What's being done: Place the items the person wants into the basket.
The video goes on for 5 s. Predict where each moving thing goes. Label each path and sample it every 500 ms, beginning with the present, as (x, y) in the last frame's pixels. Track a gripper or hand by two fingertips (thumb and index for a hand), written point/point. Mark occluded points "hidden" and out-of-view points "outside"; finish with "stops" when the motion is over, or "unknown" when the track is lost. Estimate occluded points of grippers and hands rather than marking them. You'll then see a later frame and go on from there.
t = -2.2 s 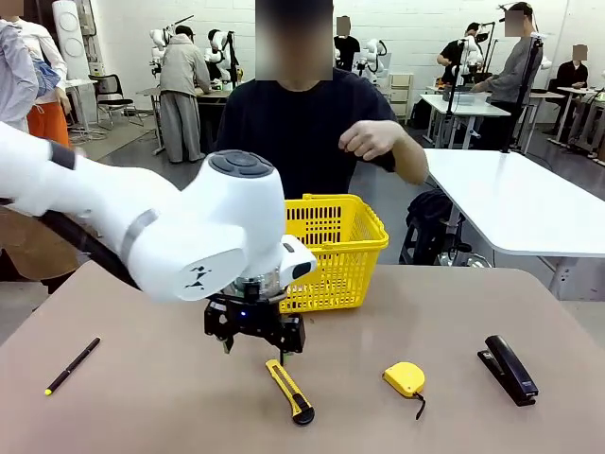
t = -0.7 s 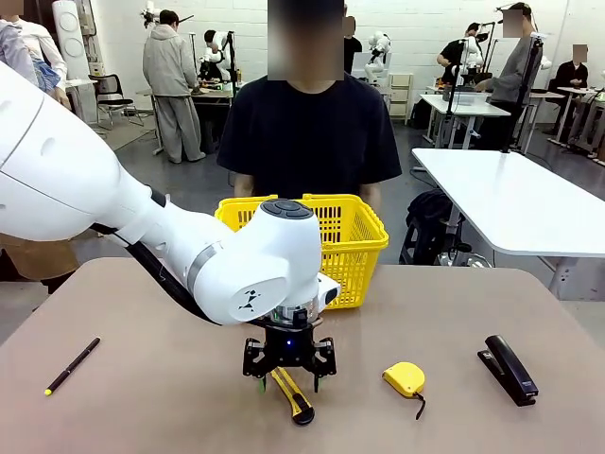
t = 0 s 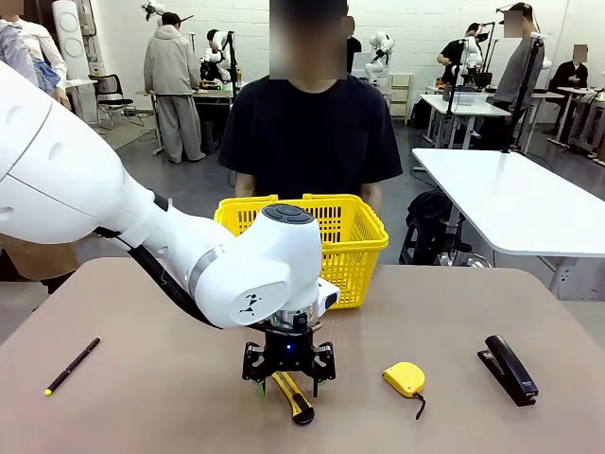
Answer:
yellow and black utility knife: (290, 392) (290, 392) (289, 392) (288, 387) (259, 308) (247, 278) (260, 247) (277, 212) (284, 214) stops
robot's left gripper: (315, 393)/(266, 392) (297, 398)/(286, 398) (299, 394)/(284, 394) (299, 395)/(284, 393) (283, 320)/(266, 318) (262, 277)/(244, 275) (264, 277)/(246, 274) (280, 211)/(268, 208) (290, 224)/(281, 219) stops

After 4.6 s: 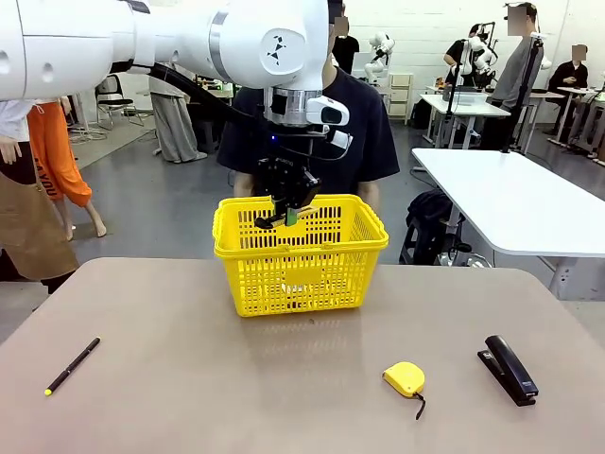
yellow and black utility knife: (285, 218) (284, 218) (283, 218) (287, 246) (292, 281) (298, 296) stops
robot's left gripper: (290, 225)/(281, 219) (290, 225)/(281, 220) (286, 221)/(278, 217) (293, 238)/(281, 232) (295, 236)/(280, 228) (301, 235)/(276, 222) (297, 230)/(271, 216) (226, 182)/(193, 167) (157, 239)/(122, 223) (144, 250)/(108, 234) (143, 251)/(107, 235)

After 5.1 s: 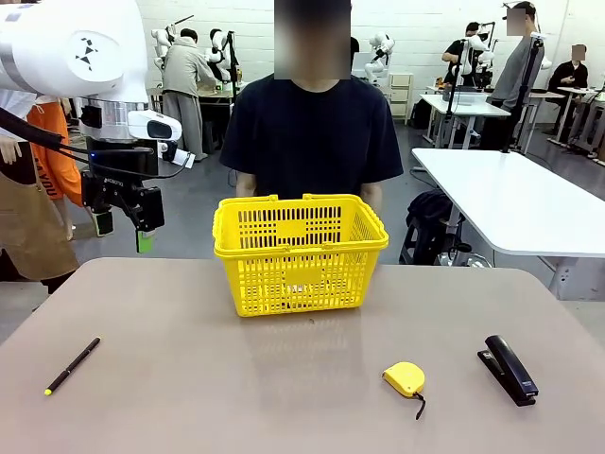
human hand on the left: outside outside outside (199, 179)/(190, 174) (159, 200)/(149, 209) (109, 227)/(97, 252) (88, 235)/(76, 268) (84, 234)/(72, 268) (72, 239)/(63, 275) (76, 238)/(66, 274) (88, 229)/(78, 264)
robot's left gripper: (143, 251)/(107, 235) (72, 209)/(64, 198) outside outside outside outside outside outside outside outside outside

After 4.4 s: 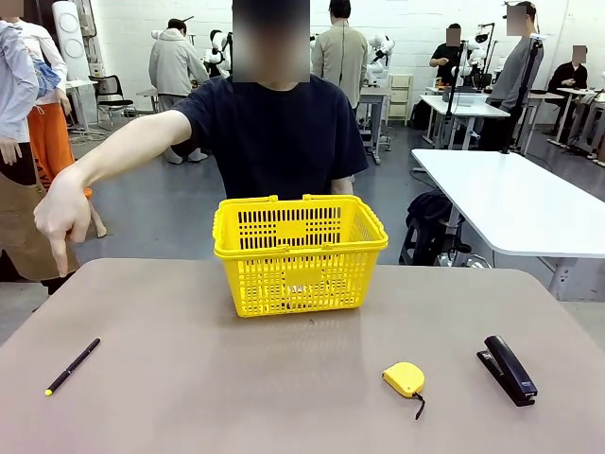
human hand on the left: (74, 240)/(63, 276) (86, 230)/(76, 266) (98, 221)/(88, 255) (110, 211)/(100, 245) (110, 209)/(100, 243) (114, 208)/(105, 240) (146, 217)/(137, 237) (191, 232)/(181, 236) outside outside outside
robot's left gripper: outside outside (30, 287)/(4, 272) (38, 292)/(13, 277) (39, 293)/(15, 278) (67, 289)/(38, 268) (91, 317)/(55, 302) (96, 332)/(61, 317) (98, 341)/(63, 326) (98, 352)/(64, 338) (98, 360)/(64, 346)

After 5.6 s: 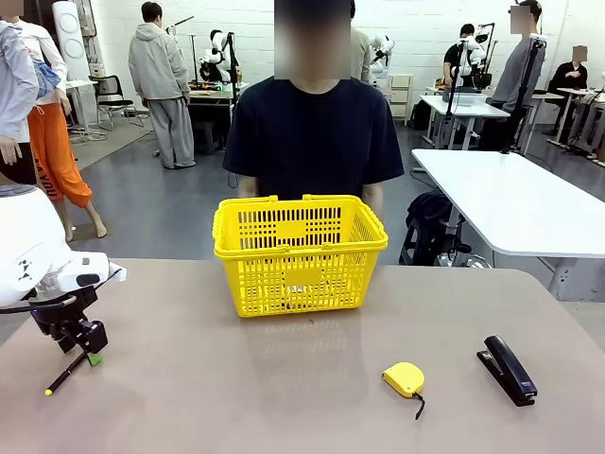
black pen with yellow ends: (73, 366) (73, 366) (69, 366) (22, 319) (0, 262) (0, 248) (0, 244) (94, 224) (226, 199) (262, 206) (267, 208)
robot's left gripper: (88, 359)/(78, 355) (85, 354)/(83, 353) (86, 354)/(82, 352) (55, 319)/(51, 317) (3, 256)/outside (3, 248)/outside (3, 248)/(0, 245) (101, 210)/(99, 206) (258, 195)/(256, 191) (282, 206)/(281, 203) (286, 208)/(285, 206)

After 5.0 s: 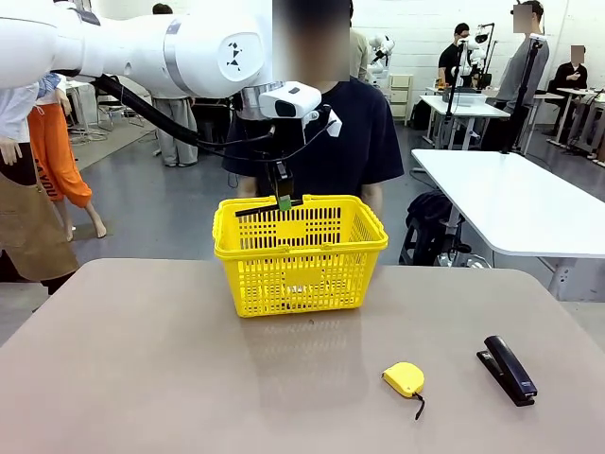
black pen with yellow ends: (267, 208) (267, 211) (272, 229) (274, 247) (277, 264) (281, 280) (284, 293) stops
robot's left gripper: (286, 208)/(285, 206) (286, 210)/(285, 207) (291, 230)/(289, 228) (292, 247)/(291, 245) (302, 250)/(297, 241) (302, 252)/(296, 242) (304, 250)/(294, 233) (293, 232)/(282, 216) (194, 178)/(191, 161) (108, 223)/(108, 205) (119, 227)/(119, 210)

